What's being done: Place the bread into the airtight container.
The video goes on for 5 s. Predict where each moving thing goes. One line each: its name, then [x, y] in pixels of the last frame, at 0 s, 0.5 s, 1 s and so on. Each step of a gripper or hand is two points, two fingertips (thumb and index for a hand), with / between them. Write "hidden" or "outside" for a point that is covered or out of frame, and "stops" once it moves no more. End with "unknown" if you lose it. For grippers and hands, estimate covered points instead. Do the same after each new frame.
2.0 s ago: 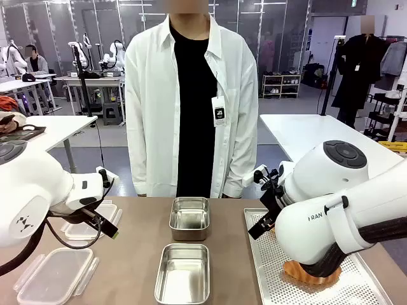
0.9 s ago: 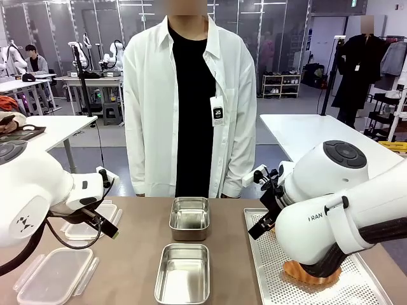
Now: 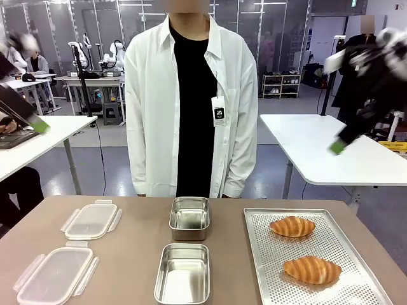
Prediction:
large croissant: [312, 270] [312, 270] [312, 270] [312, 270] [312, 270] [312, 270] [312, 270] [312, 270] [312, 270] [312, 270] [306, 262]
robot's left gripper: [47, 133]/[33, 127] outside outside stops
robot's right gripper: [358, 135]/[338, 150] outside outside outside [362, 175]/[382, 208] [336, 202]/[348, 232] [320, 227]/[329, 255] [320, 240]/[327, 267] [317, 257]/[323, 282] [315, 266]/[319, 284] [315, 272]/[316, 278]

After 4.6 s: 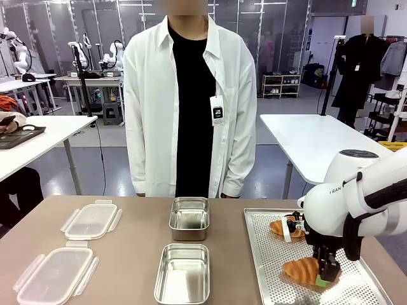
large croissant: [312, 270] [305, 260] [298, 250] [281, 244] [220, 254] [202, 257] [195, 259] [189, 261] [187, 264] [185, 267] [183, 271]
robot's right gripper: [316, 268]/[319, 283] [315, 272]/[316, 278] [309, 262]/[310, 266] [292, 244]/[292, 249] [231, 254]/[230, 260] [192, 257]/[189, 263] [199, 247]/[193, 250] [191, 257]/[185, 256] [185, 264]/[179, 263] [187, 264]/[180, 263] [191, 275]/[178, 273]

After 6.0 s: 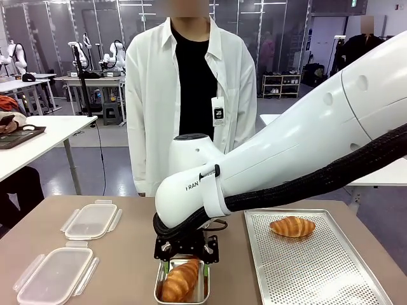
large clear plastic lid: [56, 275] [56, 275] [56, 275] [56, 275] [56, 275] [56, 275] [56, 275] [50, 275] [76, 274] [124, 273] [173, 272]
hand on the left: [148, 207]/[144, 213] [149, 207]/[145, 213] [148, 207]/[144, 213] [150, 203]/[146, 209] [153, 196]/[150, 201] [156, 189]/[154, 194] [127, 224]/[112, 229] [91, 266]/[71, 277] [98, 274]/[82, 288] [127, 269]/[113, 282] [156, 264]/[144, 277]
hand on the right: outside outside outside outside outside [226, 182]/[223, 191] [210, 197]/[206, 208] [199, 222]/[192, 234] [199, 240]/[196, 251] [201, 251]/[206, 263] [204, 263]/[216, 275]
robot's right gripper: [203, 275]/[169, 271] [203, 275]/[168, 272] [202, 275]/[168, 272] [202, 275]/[168, 272] [218, 258]/[183, 256] [287, 226]/[251, 229] [336, 201]/[306, 207] [323, 193]/[300, 197] outside/[398, 184] outside outside

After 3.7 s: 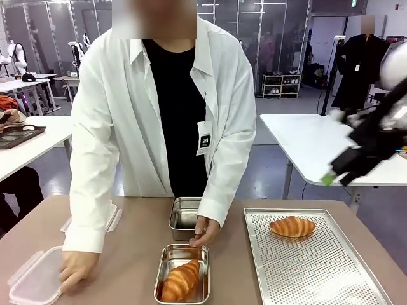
large clear plastic lid: [46, 275] [95, 274] [144, 273] [182, 272] stops
hand on the left: [80, 278]/[63, 291] [109, 272]/[94, 286] [139, 267]/[125, 280] [164, 265]/[152, 278] [171, 278]/[164, 288] [179, 290]/[176, 299] [169, 265]/[166, 279] [143, 213]/[142, 225] [155, 193]/[155, 199] [165, 193]/[164, 198] [156, 197]/[154, 203]
hand on the right: [198, 233]/[190, 243] [200, 244]/[200, 256] [202, 256]/[210, 268] [202, 264]/[215, 277] [193, 258]/[201, 271] [184, 252]/[187, 266] [230, 193]/[238, 209] outside outside [235, 206]/[237, 213] [226, 206]/[228, 213]
robot's right gripper: [341, 186]/[324, 184] outside outside outside outside outside outside outside outside outside outside/[396, 182]

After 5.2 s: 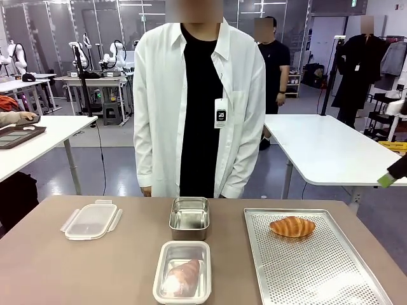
hand on the left: [152, 199]/[149, 205] [154, 200]/[151, 206] [156, 201]/[153, 207] [159, 201]/[156, 207] [162, 202]/[158, 208] [161, 202]/[158, 209] [158, 203]/[154, 210] stops
hand on the right: [219, 206]/[221, 213] [223, 206]/[225, 213] [226, 205]/[228, 213] [230, 205]/[231, 212] [231, 204]/[233, 212] [231, 204]/[233, 212] [228, 205]/[230, 213] stops
robot's right gripper: [402, 176]/[380, 184] [376, 182]/[354, 192] [341, 191]/[321, 203] [316, 197]/[302, 213] [311, 203]/[312, 224] [313, 203]/[313, 224] [302, 207]/[310, 228] [294, 208]/[302, 227] [292, 211]/[298, 229] [290, 216]/[297, 234] [291, 222]/[296, 235]

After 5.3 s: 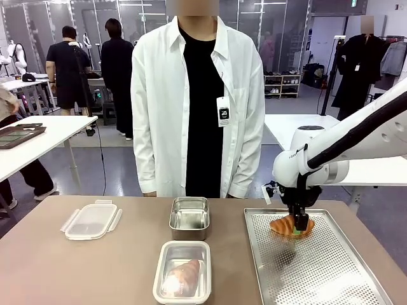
small croissant: [292, 226] [286, 212] [265, 200] [229, 201] [209, 204] [203, 204] [200, 206] [198, 210] [195, 213] [190, 217] [189, 219]
robot's right gripper: [292, 225]/[295, 234] [290, 214]/[292, 224] [269, 196]/[269, 206] [226, 199]/[222, 209] [205, 204]/[200, 213] [206, 203]/[201, 212] [193, 202]/[182, 206] [202, 203]/[188, 202] [201, 215]/[182, 213] [199, 213]/[177, 211] [200, 212]/[176, 209]

